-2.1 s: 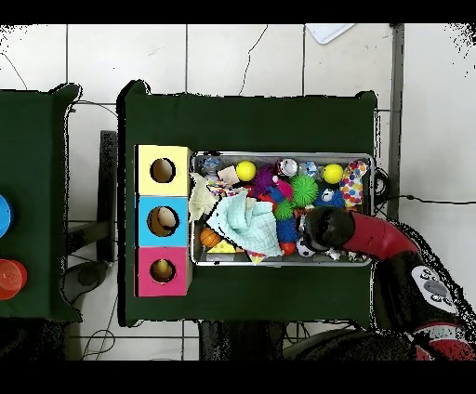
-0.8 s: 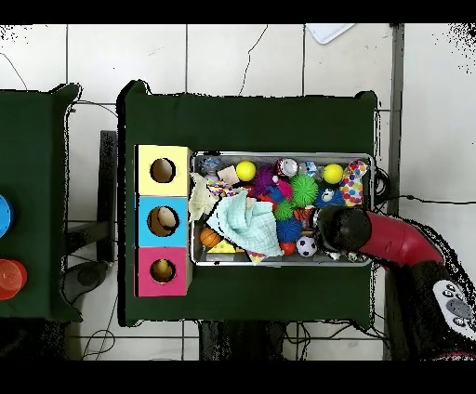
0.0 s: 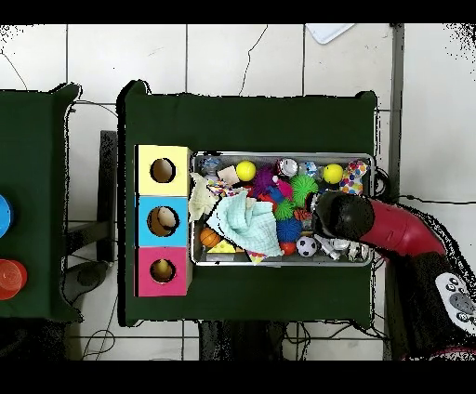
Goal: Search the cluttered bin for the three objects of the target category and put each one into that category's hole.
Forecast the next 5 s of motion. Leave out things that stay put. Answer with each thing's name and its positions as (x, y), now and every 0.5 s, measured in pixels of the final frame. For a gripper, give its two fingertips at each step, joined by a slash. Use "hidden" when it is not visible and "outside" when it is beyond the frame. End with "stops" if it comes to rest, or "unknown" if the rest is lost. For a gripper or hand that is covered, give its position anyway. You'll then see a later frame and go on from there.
gripper: (315, 200)/(330, 203) (308, 192)/(322, 195) (313, 192)/(313, 192) (312, 195)/(312, 195) (307, 197)/(321, 199) (310, 199)/(324, 201) (306, 204)/(320, 207) (302, 210)/(316, 212) (310, 213)/(310, 213) (311, 213)/(311, 213) (315, 218)/(315, 218)

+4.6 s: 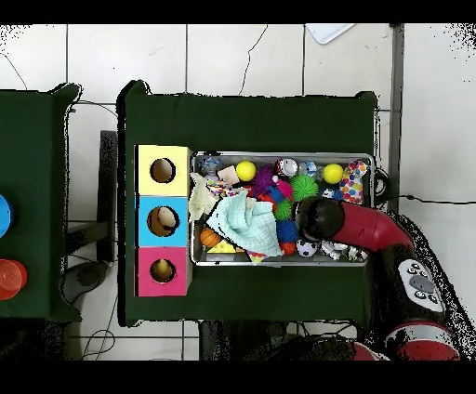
orange and black striped toy: hidden hidden hidden hidden hidden hidden (162, 268) (174, 273) stops
gripper: (309, 212)/(309, 212) (313, 214)/(313, 214) (314, 224)/(314, 224) (298, 219)/(298, 219) (252, 220)/(252, 220) (211, 245)/(211, 245) (195, 273)/(195, 273) (189, 272)/(189, 272) (175, 280)/(175, 280) stops

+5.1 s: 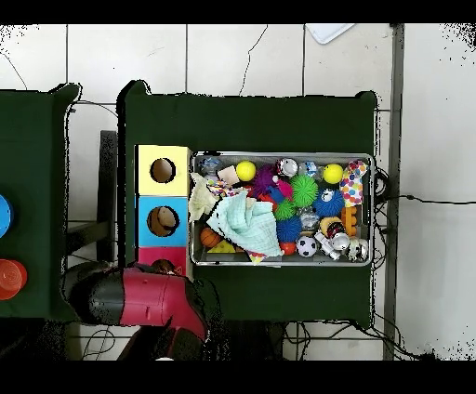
gripper: (164, 271)/(164, 271) (155, 270)/(155, 270) (151, 267)/(159, 271) (150, 267)/(164, 273) (151, 266)/(165, 272) (165, 267)/(165, 267) (170, 266)/(170, 266) (189, 252)/(189, 252) (188, 252)/(188, 252) (188, 253)/(188, 253) (179, 263)/(179, 263)

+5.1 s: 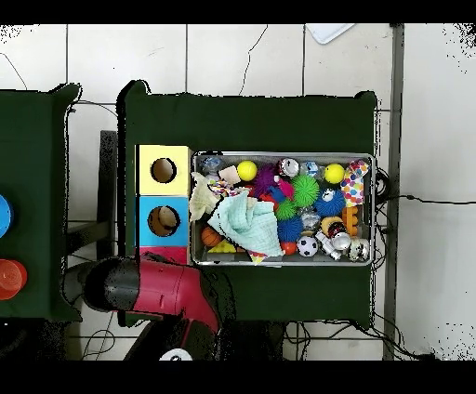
gripper: (177, 265)/(177, 265) (169, 266)/(169, 266) (173, 273)/(173, 273) (176, 267)/(176, 267) (176, 267)/(176, 267) (165, 280)/(165, 280) (155, 306)/(155, 306) (166, 299)/(166, 299) (226, 255)/(226, 255) (275, 243)/(275, 243) (313, 213)/(313, 213)

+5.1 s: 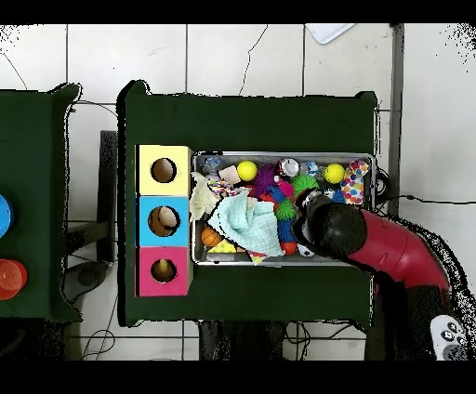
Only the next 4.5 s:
gripper: (320, 203)/(320, 203) (319, 186)/(319, 186) (312, 181)/(312, 181) (315, 183)/(315, 183) (312, 181)/(312, 181) (310, 180)/(310, 180) (311, 182)/(311, 182) (319, 169)/(319, 169) (335, 148)/(335, 148) (365, 97)/(365, 97)

